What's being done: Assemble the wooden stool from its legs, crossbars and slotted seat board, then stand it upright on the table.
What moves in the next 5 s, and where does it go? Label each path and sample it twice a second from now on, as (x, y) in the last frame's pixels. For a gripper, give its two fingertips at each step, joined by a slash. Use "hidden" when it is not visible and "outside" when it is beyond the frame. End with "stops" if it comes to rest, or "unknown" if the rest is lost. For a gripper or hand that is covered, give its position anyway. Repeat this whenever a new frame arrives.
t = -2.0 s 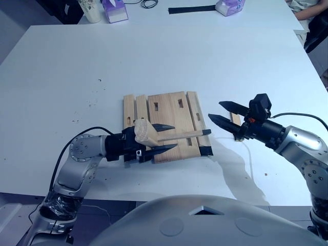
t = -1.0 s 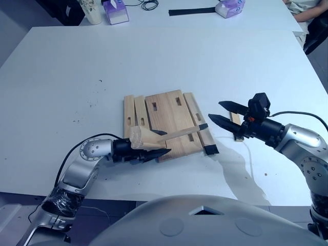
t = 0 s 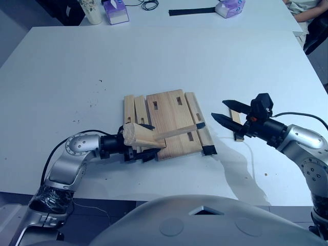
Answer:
slotted wooden seat board: (173, 124) (173, 124) (174, 124) (174, 124) (174, 124) (174, 124) (175, 124) (180, 126) stops
wooden leg with crossbar attached: (142, 137) (146, 135) (145, 139) (145, 139) (145, 139) (145, 139) (144, 138) (140, 131) stops
wooden leg with taped end: (130, 128) (130, 128) (130, 128) (130, 128) (130, 128) (130, 128) (130, 128) (130, 128) (130, 128) (129, 128) (122, 120)
wooden leg with taped end: (200, 123) (200, 123) (200, 123) (200, 123) (200, 123) (200, 123) (202, 123) (207, 124) stops
left gripper: (155, 127)/(161, 149) (149, 122)/(151, 144) (142, 120)/(144, 142) (136, 122)/(140, 146) (138, 121)/(142, 143) (133, 112)/(139, 134) (135, 111)/(140, 133) (128, 106)/(136, 126) (121, 112)/(132, 131) (120, 129)/(136, 137) (104, 127)/(122, 133)
right gripper: (222, 101)/(211, 114) (222, 103)/(211, 116) (224, 104)/(213, 119) (223, 93)/(211, 109) (203, 75)/(193, 91) (185, 78)/(180, 94) (181, 83)/(180, 100) (193, 89)/(193, 106) (231, 34)/(215, 54) (266, 48)/(243, 62) (270, 56)/(246, 68)

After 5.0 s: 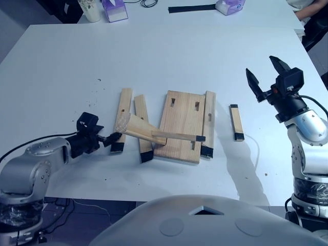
wooden leg with taped end: (122, 120) (118, 117) (118, 116) (117, 113) (115, 58) (143, 15) (178, 26) (186, 33) (195, 39) (203, 39) (255, 64)
left gripper: (104, 127)/(122, 133) (109, 109)/(122, 114) (112, 124)/(125, 132) (109, 120)/(118, 122) (106, 66)/(120, 67) (133, 7)/(149, 16) (152, 36)/(165, 56) (156, 49)/(167, 69) (160, 60)/(168, 79) (147, 40)/(158, 54) (122, 91)/(131, 107)
right gripper: (270, 56)/(246, 68) (267, 59)/(244, 71) (260, 61)/(238, 73) (258, 59)/(237, 71) (259, 38)/(239, 49) (232, 3)/(222, 18) (200, 14)/(197, 38) (182, 21)/(182, 46) (177, 34)/(177, 55) (183, 36)/(180, 55) (234, 61)/(228, 79)

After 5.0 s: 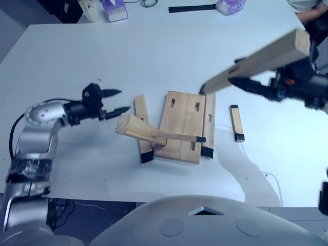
slotted wooden seat board: (181, 126) (181, 126) (181, 126) (180, 125) (180, 125) (181, 126) (180, 126) (178, 127) (177, 127) (176, 126) (175, 126)
wooden leg with taped end: (255, 64) (245, 126) (231, 133) (229, 135) (228, 134) (229, 129) (228, 130) (226, 135) (220, 132) (216, 129) (213, 127)
left gripper: (122, 91)/(131, 107) (130, 116)/(138, 136) (137, 114)/(140, 135) (142, 119)/(146, 138) (146, 123)/(150, 140) (147, 127)/(152, 143) (146, 131)/(150, 149) (148, 130)/(151, 149) (152, 128)/(155, 149) (154, 127)/(156, 147) (154, 126)/(156, 145)
right gripper: (234, 61)/(228, 79) (223, 121)/(221, 140) (213, 127)/(211, 145) (212, 128)/(209, 146) (211, 128)/(209, 145) (211, 125)/(210, 141) (210, 126)/(210, 143) (208, 129)/(207, 147) (203, 127)/(203, 145) (199, 126)/(200, 142) (197, 124)/(198, 140)

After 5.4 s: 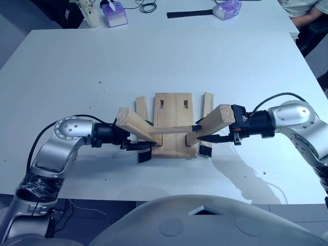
slotted wooden seat board: (174, 125) (174, 125) (173, 125) (172, 125) (171, 125) (171, 125) (171, 125) (171, 124) (172, 121) (169, 121) (166, 122)
wooden leg with crossbar attached: (137, 128) (137, 128) (135, 129) (134, 129) (133, 129) (134, 130) (136, 130) (137, 127) (137, 121) (134, 123) (130, 126)
wooden crossbar with taped ends: (175, 130) (174, 130) (173, 130) (172, 130) (171, 130) (172, 131) (172, 130) (172, 127) (172, 125) (168, 125) (165, 127)
wooden leg with taped end: (211, 125) (211, 125) (209, 124) (208, 123) (206, 122) (206, 121) (207, 120) (206, 119) (204, 117) (200, 117) (197, 118)
wooden leg with taped end: (142, 129) (142, 129) (142, 129) (142, 129) (142, 129) (142, 129) (142, 129) (142, 129) (142, 129) (139, 130) (135, 131)
left gripper: (154, 125)/(156, 143) (135, 117)/(137, 135) (171, 75)/(171, 90) (180, 100)/(177, 115) (189, 125)/(183, 141) (173, 71)/(174, 86) (141, 75)/(151, 88) (124, 92)/(141, 101) (126, 90)/(145, 98) (133, 93)/(151, 100) (141, 97)/(157, 105)
right gripper: (195, 122)/(196, 138) (195, 122)/(196, 138) (194, 122)/(195, 138) (193, 122)/(194, 137) (191, 121)/(193, 137) (191, 121)/(194, 136) (192, 120)/(194, 135) (192, 118)/(194, 133) (191, 117)/(192, 131) (187, 117)/(189, 131) (186, 117)/(188, 132)

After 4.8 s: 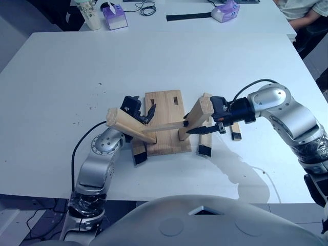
wooden leg with crossbar attached: (130, 127) (129, 126) (127, 126) (121, 126) (121, 126) (121, 126) (121, 126) (121, 126) (121, 126) (121, 126) (132, 122)
wooden leg with taped end: (197, 118) (198, 119) (198, 120) (192, 121) (192, 121) (192, 121) (192, 121) (192, 121) (192, 121) (192, 121) (203, 126)
wooden leg with taped end: (136, 131) (135, 131) (134, 130) (132, 131) (132, 131) (131, 131) (131, 131) (125, 134) (118, 138) (111, 141) (111, 141)
wooden leg with taped end: (207, 124) (208, 124) (209, 123) (212, 120) (214, 119) (214, 119) (217, 119) (220, 121) (223, 123) (227, 125) (227, 125)
left gripper: (139, 96)/(156, 104) (140, 100)/(155, 109) (137, 105)/(151, 115) (134, 105)/(147, 116) (130, 106)/(143, 118) (128, 105)/(142, 117) (128, 105)/(141, 116) (126, 105)/(138, 119) (124, 105)/(133, 122) (122, 106)/(128, 125) (142, 103)/(148, 121)
right gripper: (183, 117)/(186, 132) (192, 117)/(192, 133) (203, 117)/(200, 134) (212, 117)/(209, 130) (213, 117)/(210, 129) (197, 104)/(195, 118) (194, 108)/(193, 122) (197, 112)/(195, 125) (201, 114)/(197, 128) (204, 116)/(199, 130) (204, 127)/(198, 142)

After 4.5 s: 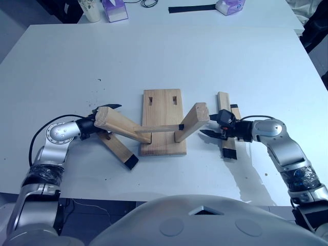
slotted wooden seat board: (162, 121) (172, 122) (177, 122) (179, 122) (179, 122) (180, 122) (181, 122) (184, 117) (187, 112) stops
wooden leg with crossbar attached: (121, 126) (132, 122) (137, 119) (139, 116) (139, 115) (139, 110) (139, 103) (144, 89) (148, 75) (150, 69) (150, 69)
wooden crossbar with taped ends: (159, 129) (169, 129) (173, 128) (174, 127) (174, 127) (171, 125) (168, 122) (164, 110) (160, 97) (158, 92) (158, 93)
wooden leg with taped end: (192, 121) (203, 126) (207, 128) (207, 129) (208, 129) (203, 130) (196, 132) (183, 123) (169, 114) (163, 111) (163, 111)
left gripper: (122, 106)/(128, 125) (142, 103)/(148, 121) (141, 104)/(148, 121) (125, 107)/(136, 123) (144, 124)/(152, 144) (149, 127)/(155, 146) (148, 124)/(152, 142) (142, 108)/(148, 125) (137, 93)/(144, 109) (131, 99)/(140, 116) (144, 119)/(151, 136)
right gripper: (204, 116)/(199, 130) (204, 127)/(198, 142) (209, 115)/(202, 130) (217, 89)/(209, 101) (208, 68)/(200, 79) (205, 71)/(198, 82) (205, 78)/(199, 91) (204, 84)/(199, 97) (202, 89)/(200, 103) (213, 84)/(207, 98) (221, 82)/(214, 94)

